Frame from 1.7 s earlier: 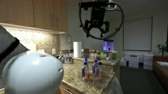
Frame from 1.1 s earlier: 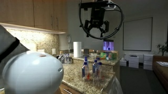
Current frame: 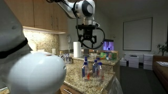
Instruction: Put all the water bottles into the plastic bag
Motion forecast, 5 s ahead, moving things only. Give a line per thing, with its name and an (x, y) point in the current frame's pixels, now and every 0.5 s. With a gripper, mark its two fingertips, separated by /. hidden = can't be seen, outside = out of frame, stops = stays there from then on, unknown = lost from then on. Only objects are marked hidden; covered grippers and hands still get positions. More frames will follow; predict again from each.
gripper: (92, 48)/(83, 47) (89, 51)/(80, 50) (89, 58)/(81, 57) (89, 62)/(81, 61) (87, 64)/(82, 63) (85, 65)/(83, 64) (85, 65)/(82, 64) (88, 64)/(81, 63) (88, 64)/(82, 63) (86, 64)/(84, 64) (86, 62)/(83, 62)

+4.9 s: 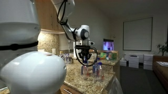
clear water bottle with blue cap: (85, 71) (85, 64) (92, 52) (110, 44) (123, 55) (126, 66) (123, 71) (119, 74) (118, 80) (118, 86) (118, 89)
gripper: (86, 63)/(84, 63) (85, 58)/(82, 58) (92, 45)/(89, 45) (113, 33)/(110, 33) (129, 45)/(124, 45) (132, 59)/(128, 57) (127, 67)/(123, 66) (123, 68)/(120, 66) (123, 70)/(119, 69) (124, 80)/(120, 78) (121, 83)/(118, 81)

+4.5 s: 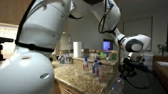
clear water bottle with blue cap: (118, 86) (118, 88) (118, 91) (118, 92) hidden hidden hidden hidden hidden hidden hidden
gripper: (124, 79)/(120, 77) (121, 83)/(118, 80) (124, 84)/(120, 83) (122, 87)/(117, 85) (124, 84)/(115, 80) (120, 67)/(110, 65) (109, 57)/(101, 55) (103, 60)/(95, 58) (104, 63)/(96, 62) (102, 66)/(97, 65) (102, 65)/(99, 64)

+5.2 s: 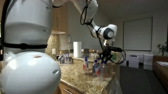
clear water bottle with blue cap: (103, 71) (118, 75) (119, 86) (115, 89) (113, 91) hidden hidden hidden hidden hidden hidden
gripper: (105, 64)/(102, 64) (121, 67)/(117, 67) (122, 79)/(118, 78) (117, 82)/(113, 80) (117, 85)/(113, 84) (119, 88)/(114, 86) (122, 84)/(113, 81) (118, 62)/(109, 60) (105, 53)/(97, 52) (99, 59)/(92, 58) (100, 61)/(93, 61)

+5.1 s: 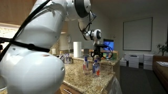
clear water bottle with blue cap: (96, 69) (96, 69) (106, 72) (116, 74) (122, 78) (117, 85) (114, 91) (114, 93) hidden hidden hidden
gripper: (100, 61)/(93, 61) (98, 63)/(95, 63) (105, 60)/(102, 60) (126, 61)/(121, 60) (127, 73)/(123, 71) (122, 82)/(118, 79) (120, 89)/(116, 86) (123, 93)/(119, 90) (125, 91)/(117, 86) (123, 80)/(113, 75) (110, 60)/(102, 57)

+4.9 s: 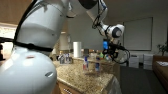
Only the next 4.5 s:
clear water bottle with blue cap: (86, 67) (86, 67) (86, 67) (86, 67) (86, 67) (88, 67) (99, 67) (118, 69) (120, 80) (117, 87)
gripper: (112, 62)/(104, 59) (97, 56)/(90, 55) (90, 58)/(83, 57) (89, 61)/(83, 60) (89, 61)/(85, 61) (88, 61)/(86, 61) (99, 58)/(96, 58) (120, 61)/(117, 60) (126, 73)/(121, 72) (123, 82)/(119, 80)

